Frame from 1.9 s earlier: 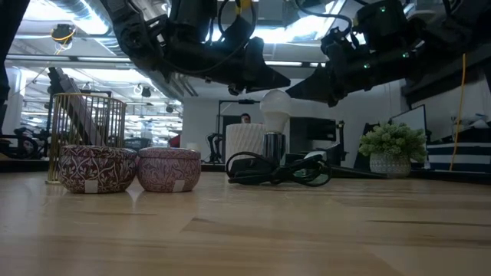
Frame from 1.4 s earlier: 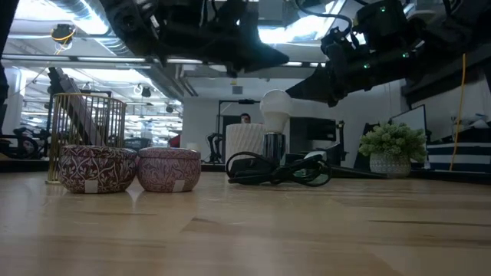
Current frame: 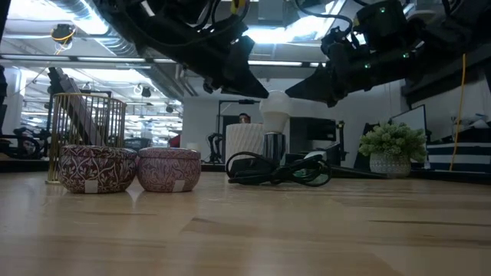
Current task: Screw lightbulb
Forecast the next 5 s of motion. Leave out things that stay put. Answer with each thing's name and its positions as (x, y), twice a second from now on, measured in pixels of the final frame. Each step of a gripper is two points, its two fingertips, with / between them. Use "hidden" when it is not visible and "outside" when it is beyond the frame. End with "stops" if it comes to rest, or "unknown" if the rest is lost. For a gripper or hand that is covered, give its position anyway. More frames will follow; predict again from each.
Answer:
white lightbulb: (275, 113) (274, 113) (273, 113) (273, 113) (273, 113) (263, 121) (228, 159) (212, 160) (204, 161) stops
robot's left gripper: (265, 96)/(265, 96) (260, 96)/(260, 96) (258, 87)/(258, 87) (258, 85)/(258, 85) (263, 85)/(263, 85) (261, 93)/(261, 93) (258, 97)/(258, 97) (258, 97)/(258, 97) (258, 97)/(258, 97) (256, 101)/(256, 101) (253, 74)/(253, 74)
robot's right gripper: (286, 94)/(286, 94) (286, 92)/(286, 93) (286, 94)/(286, 95) (286, 91)/(286, 91) (286, 90)/(286, 91) (278, 102)/(278, 102) (279, 107)/(279, 107) (280, 109)/(280, 109) (280, 109)/(280, 109) (279, 108)/(279, 108) (273, 95)/(274, 100)

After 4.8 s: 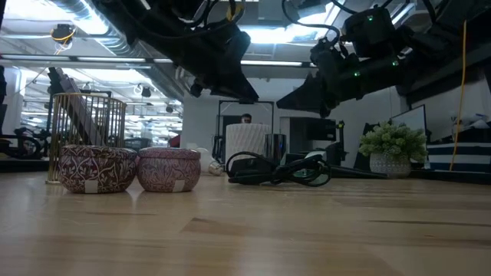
white lightbulb: (204, 161) (204, 161) (204, 161) (204, 161) (204, 161) (204, 161) (201, 161) (199, 161) (198, 161) (196, 161) (193, 160)
robot's left gripper: (255, 97)/(255, 97) (237, 37)/(237, 37) (212, 40)/(212, 40) (198, 58)/(198, 58) (195, 60)/(195, 60) stops
robot's right gripper: (277, 104)/(278, 104) (255, 69)/(258, 80) (222, 83)/(230, 92) (217, 131)/(227, 137) (209, 147)/(220, 153) (209, 153)/(220, 158) (208, 160)/(220, 163) (210, 162)/(221, 164) (207, 172)/(218, 175) (202, 167)/(213, 171) (200, 168)/(206, 170)

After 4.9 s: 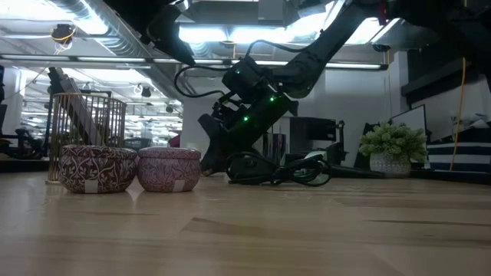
white lightbulb: (193, 161) (189, 154) (205, 125) (239, 98) (260, 83) (262, 79) (261, 76) (258, 72) (264, 85) (264, 97) (264, 99)
robot's left gripper: (193, 63)/(193, 63) (193, 63)/(193, 63) (193, 63)/(193, 63) (180, 78)/(180, 78) (214, 87)/(214, 87) (241, 100)/(241, 100) (245, 89)/(245, 89) (248, 82)/(249, 82) (248, 83)/(248, 83) (249, 84)/(249, 84) (239, 101)/(239, 101)
robot's right gripper: (201, 168)/(207, 170) (199, 160)/(205, 164) (211, 134)/(217, 137) (253, 101)/(258, 105) (284, 83)/(287, 88) (286, 78)/(288, 84) (285, 86)/(287, 91) (275, 90)/(277, 93) (277, 113)/(280, 114) (275, 124)/(278, 125) (277, 130)/(281, 130)

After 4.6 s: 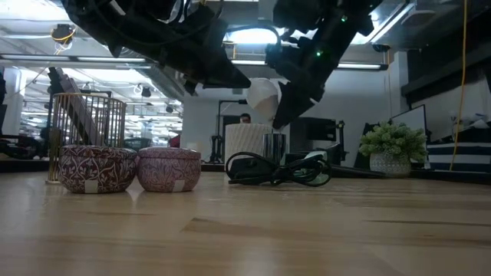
robot's left gripper: (249, 84)/(249, 84) (237, 105)/(237, 105) (248, 112)/(248, 112) (251, 106)/(251, 106) (251, 108)/(251, 108) (252, 107)/(252, 107) (255, 101)/(255, 101) stops
robot's right gripper: (276, 127)/(279, 127) (277, 130)/(281, 130) (274, 128)/(278, 128) (272, 126)/(276, 126) (271, 136)/(275, 136) (273, 136)/(277, 136) (275, 132)/(278, 132) stops

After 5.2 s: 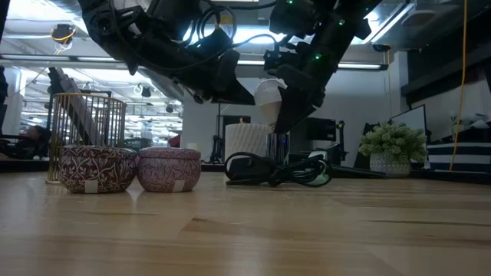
white lightbulb: (271, 101) (271, 101) (271, 103) (272, 108) (273, 110) (274, 109) (274, 109) (275, 109) (276, 108) (277, 107) (251, 130)
robot's left gripper: (255, 101)/(255, 101) (256, 100)/(256, 100) (256, 100)/(256, 100) (256, 101)/(256, 100) (256, 101)/(256, 101) (256, 100)/(256, 100) (257, 99)/(257, 99) (260, 92)/(260, 92) (261, 91)/(261, 91) (265, 86)/(265, 86) (265, 88)/(265, 88)
robot's right gripper: (277, 134)/(281, 134) (277, 134)/(281, 134) (277, 134)/(281, 135) (276, 133)/(282, 135) (276, 134)/(282, 135) (280, 128)/(285, 130) (281, 119)/(286, 123) (289, 123)/(293, 126) (294, 125)/(297, 128) (302, 104)/(305, 108) (305, 103)/(307, 108)

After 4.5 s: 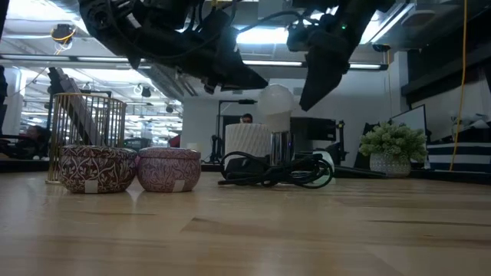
white lightbulb: (277, 107) (251, 130) (225, 153) (220, 162) (222, 162) (220, 162) (218, 162) (216, 162) (210, 161) (204, 156) (203, 153)
robot's left gripper: (265, 86)/(265, 86) (265, 88)/(265, 88) (264, 90)/(264, 90) (250, 110)/(252, 110) (213, 138)/(226, 134) (212, 164)/(226, 159) (217, 167)/(231, 161) (214, 168)/(229, 160) (206, 167)/(220, 160) (201, 165)/(215, 159) (201, 162)/(214, 155)
robot's right gripper: (302, 104)/(305, 108) (305, 103)/(307, 108) (305, 103)/(307, 108) (302, 110)/(305, 111) (303, 138)/(303, 134) (293, 133)/(293, 129) (294, 134)/(293, 129) (294, 134)/(294, 129) (294, 134)/(294, 129) (301, 145)/(300, 139) (300, 145)/(299, 139)

